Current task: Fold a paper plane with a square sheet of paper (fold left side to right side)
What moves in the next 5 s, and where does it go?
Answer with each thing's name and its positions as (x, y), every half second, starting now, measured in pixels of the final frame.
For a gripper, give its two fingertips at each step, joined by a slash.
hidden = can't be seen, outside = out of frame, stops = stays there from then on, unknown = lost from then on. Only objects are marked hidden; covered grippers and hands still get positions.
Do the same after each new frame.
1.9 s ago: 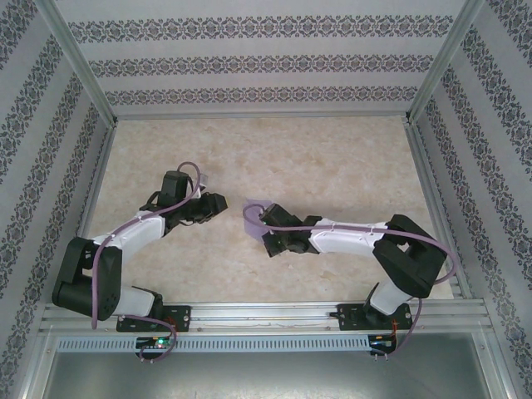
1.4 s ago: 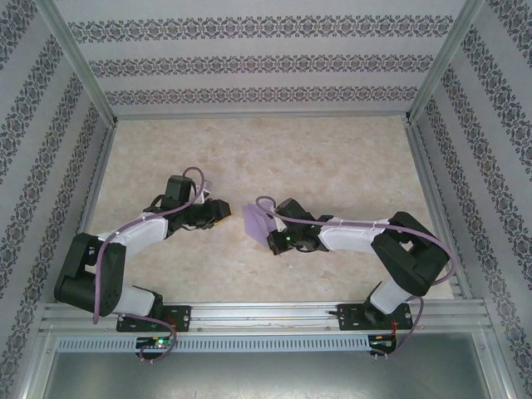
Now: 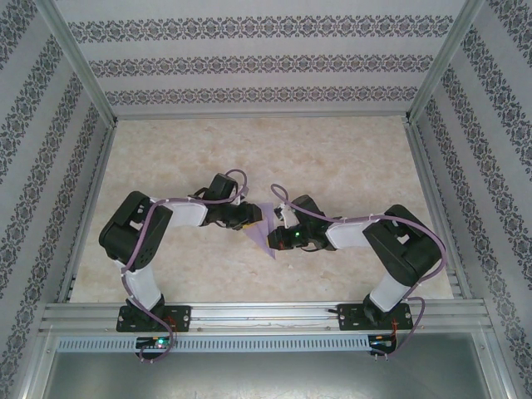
robot's right gripper: (267, 243)/(267, 243) (266, 243)/(268, 243) (267, 232)/(273, 233) (264, 232)/(267, 233) (265, 232)/(266, 233) (268, 233)/(269, 233) stops

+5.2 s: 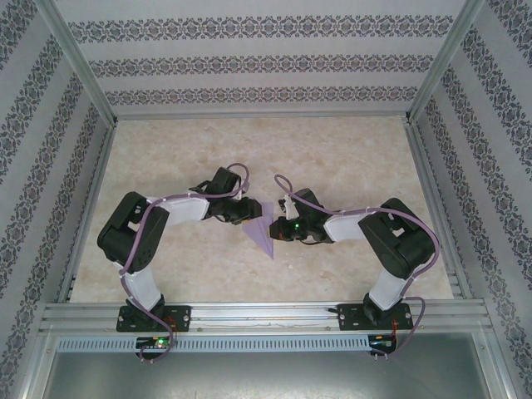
robot's left gripper: (253, 218)/(261, 215) (264, 217)/(265, 217) (265, 224)/(265, 224) stops
robot's right gripper: (270, 234)/(270, 234) (269, 234)/(269, 234) (269, 234)/(269, 234) (269, 234)/(269, 234) (268, 233)/(271, 233) (269, 222)/(274, 223) (267, 243)/(267, 243) (265, 249)/(265, 249) (266, 251)/(266, 251) stops

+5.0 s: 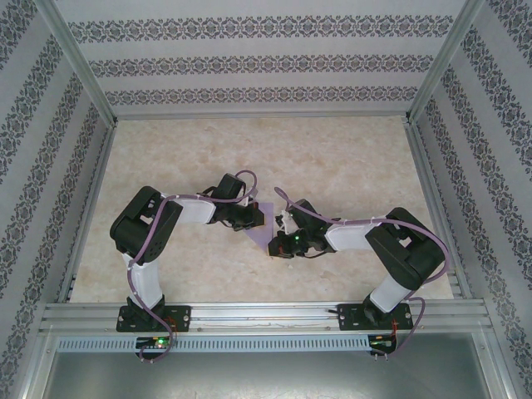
robot's right gripper: (268, 254)/(268, 254) (268, 255)/(268, 255) (269, 257)/(269, 257) (272, 254)/(272, 254) (264, 240)/(264, 240) (267, 243)/(267, 243) stops

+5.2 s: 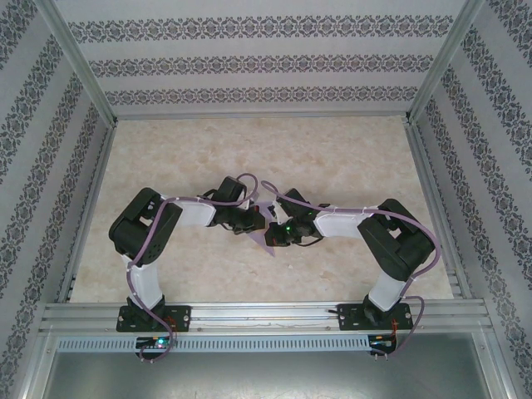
robot's left gripper: (265, 227)/(265, 227) (259, 216)/(259, 216) (256, 207)/(256, 207) (248, 195)/(248, 195) (242, 193)/(242, 193) (264, 216)/(264, 216) stops

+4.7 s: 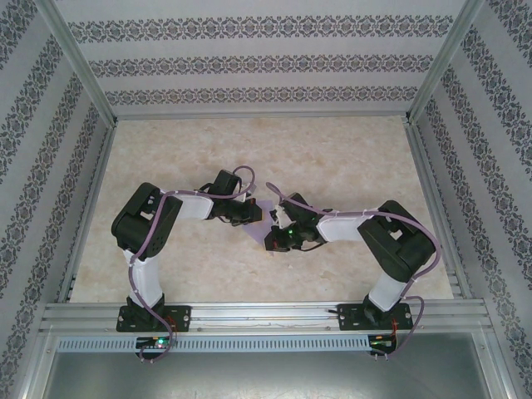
folded purple paper: (258, 221) (258, 221) (258, 220) (257, 220) (257, 220) (265, 204) (278, 180) (278, 162) (267, 171) (269, 170) (271, 170)
robot's left gripper: (262, 219)/(262, 219) (262, 219)/(262, 219) (261, 217)/(261, 217) (256, 190)/(260, 190) (230, 187)/(239, 188) (227, 185)/(237, 185) (225, 163)/(235, 167) (252, 167)/(256, 172) (268, 174)/(270, 177) (270, 173)/(271, 174) (270, 170)/(270, 170)
robot's right gripper: (265, 249)/(265, 249) (268, 253)/(268, 253) (274, 262)/(274, 262) (278, 234)/(287, 235) (265, 223)/(273, 223) (264, 222)/(264, 222) (282, 189)/(282, 189) (290, 173)/(290, 173) (281, 181)/(281, 181) (281, 181)/(281, 181) (292, 183)/(294, 177)

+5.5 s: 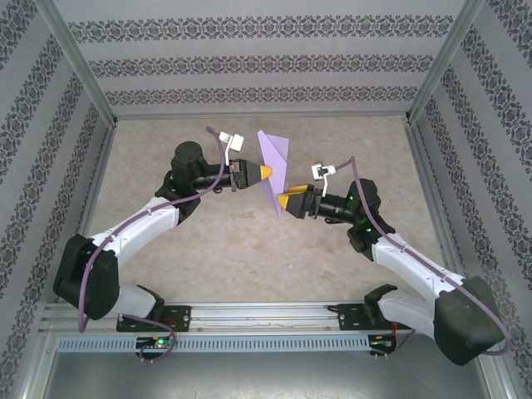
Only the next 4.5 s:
folded purple paper: (274, 169) (274, 177) (274, 185) (273, 198) (275, 211) (278, 214) (278, 214) (278, 214) (276, 215) (270, 219)
robot's left gripper: (271, 170)/(271, 171) (270, 173)/(271, 174) (242, 173)/(248, 176) (186, 174)/(204, 176) (179, 176)/(197, 177) (185, 180)/(204, 180) (214, 201)/(227, 198) (249, 207)/(259, 203) (263, 204)/(265, 203) (259, 199)/(259, 199)
robot's right gripper: (279, 197)/(284, 192) (278, 185)/(278, 185) (282, 193)/(282, 193) (281, 208)/(281, 208) (277, 222)/(281, 218) (270, 222)/(285, 214) (301, 212)/(325, 213) (316, 209)/(338, 219) (322, 210)/(343, 221) (304, 214)/(320, 219)

